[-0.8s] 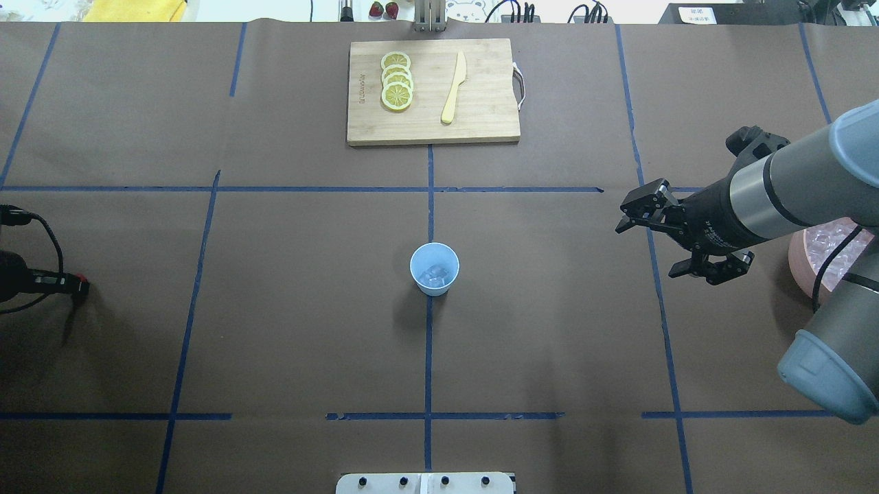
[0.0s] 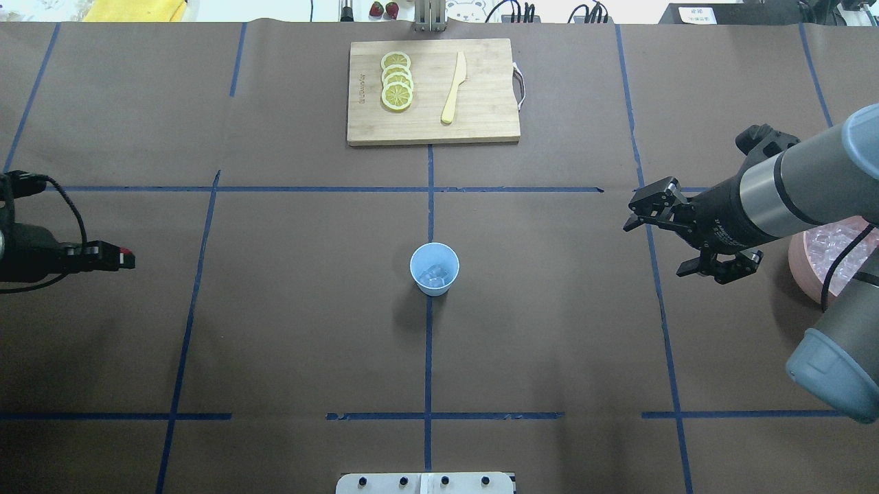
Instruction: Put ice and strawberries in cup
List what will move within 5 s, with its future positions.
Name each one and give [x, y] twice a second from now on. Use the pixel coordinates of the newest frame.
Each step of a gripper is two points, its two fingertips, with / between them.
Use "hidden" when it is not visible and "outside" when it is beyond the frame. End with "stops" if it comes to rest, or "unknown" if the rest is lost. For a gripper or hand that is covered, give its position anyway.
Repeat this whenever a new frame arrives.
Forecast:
red strawberry: [125, 257] [290, 256] [415, 256] [435, 261] [432, 267] stops
robot's left gripper: [132, 261]/[145, 259] [288, 251]/[302, 246] [413, 264]/[429, 258] [425, 264]/[442, 258] [412, 267]/[447, 255] [332, 257]/[367, 249] [138, 244]/[175, 245] outside outside outside outside
robot's right gripper: [630, 228]/[678, 269] [644, 224]/[693, 264] [651, 222]/[700, 262] [656, 224]/[705, 263] [658, 224]/[707, 263] [730, 216]/[784, 248] [854, 197]/outside outside outside outside outside

